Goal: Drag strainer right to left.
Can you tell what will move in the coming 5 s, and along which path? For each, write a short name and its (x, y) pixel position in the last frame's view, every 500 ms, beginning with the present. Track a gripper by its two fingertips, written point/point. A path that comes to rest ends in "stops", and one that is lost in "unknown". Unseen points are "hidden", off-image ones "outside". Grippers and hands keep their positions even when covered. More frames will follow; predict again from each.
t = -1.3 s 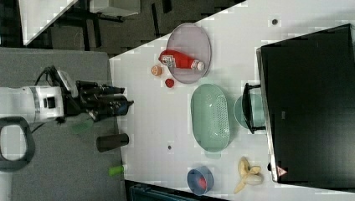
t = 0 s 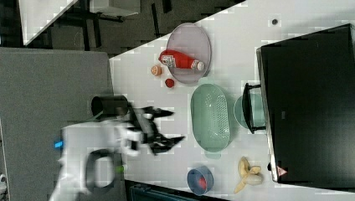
green oval strainer: (211, 118) (211, 118) (211, 118) (205, 118) (198, 118) (190, 120) (179, 123) (170, 126) (162, 126) (154, 126) (149, 125)
black robot gripper: (174, 113)/(186, 137) (201, 107)/(208, 130) (212, 106)/(217, 128) (205, 108)/(210, 129) (195, 109)/(199, 130) (186, 111)/(189, 131) (179, 115)/(182, 134) (172, 117)/(174, 136) (164, 117)/(166, 135) (155, 116)/(157, 134) (147, 115)/(148, 133)

